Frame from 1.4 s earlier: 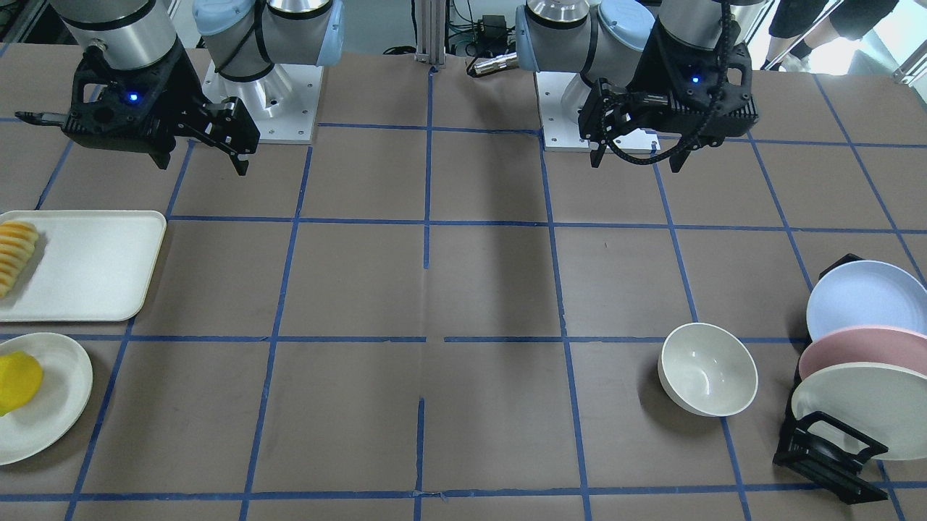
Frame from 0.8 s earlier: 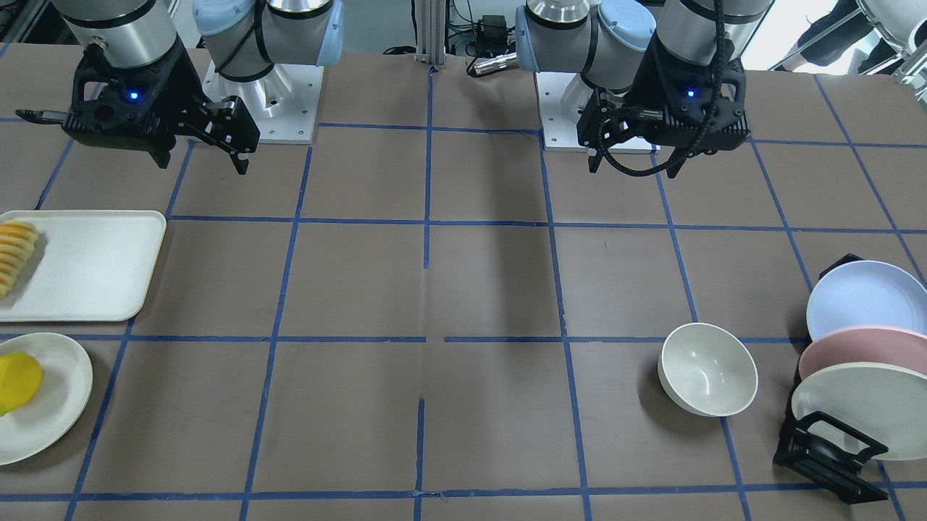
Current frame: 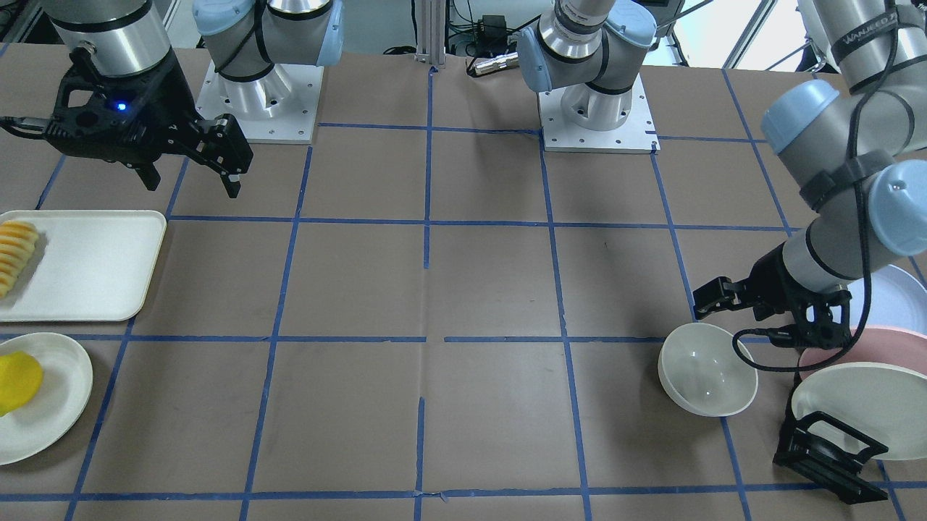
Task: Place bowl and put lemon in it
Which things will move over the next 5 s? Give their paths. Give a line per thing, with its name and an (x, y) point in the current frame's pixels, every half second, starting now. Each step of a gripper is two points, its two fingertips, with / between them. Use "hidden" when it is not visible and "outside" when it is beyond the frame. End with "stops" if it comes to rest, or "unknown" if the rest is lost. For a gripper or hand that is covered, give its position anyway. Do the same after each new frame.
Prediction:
white bowl: (707, 369) (707, 369) (707, 369) (693, 367) (667, 363) (640, 358) (509, 346) (434, 327) (423, 320) (430, 323) (432, 324)
yellow lemon: (14, 382) (14, 382) (14, 382) (14, 382) (14, 382) (14, 382) (14, 382) (13, 378) (35, 349) (77, 305) (183, 284)
robot's left gripper: (751, 314)/(697, 313) (753, 342)/(701, 341) (760, 360)/(709, 356) (744, 366)/(713, 365) (725, 368)/(725, 368) (703, 360)/(703, 360) (547, 359)/(547, 359) (464, 323)/(464, 323) (474, 328)/(474, 328) (503, 326)/(470, 325) (601, 267)/(538, 259)
robot's right gripper: (237, 196)/(164, 189) (203, 199)/(128, 186) (110, 251)/(34, 240) (56, 298)/outside (43, 340)/outside (38, 370)/outside (37, 390)/outside (34, 396)/outside (15, 366)/outside (82, 307)/(39, 301) (217, 281)/(171, 279)

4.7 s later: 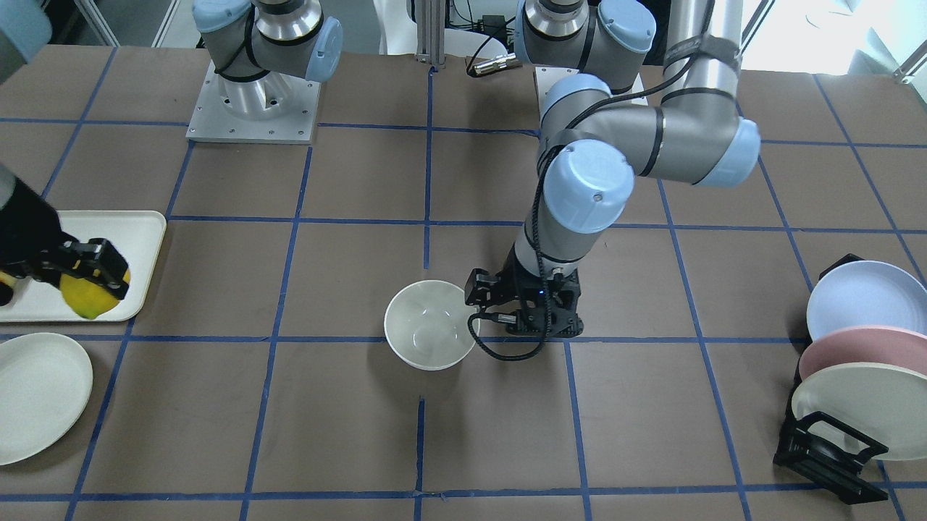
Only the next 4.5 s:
yellow lemon: (91, 289) (232, 281) (348, 285) (421, 313) (428, 320) (433, 327) stops
robot's left gripper: (530, 314)/(485, 312) (637, 234)/(569, 225) (651, 191)/(581, 180) stops
robot's right gripper: (124, 296)/(79, 292) (268, 276)/(223, 275) (393, 281)/(350, 281) (443, 314)/(404, 314) (452, 324)/(415, 324) (457, 331)/(421, 331) (455, 331)/(419, 331) (458, 327)/(406, 326) (397, 284)/(337, 277) (304, 211)/(236, 203)

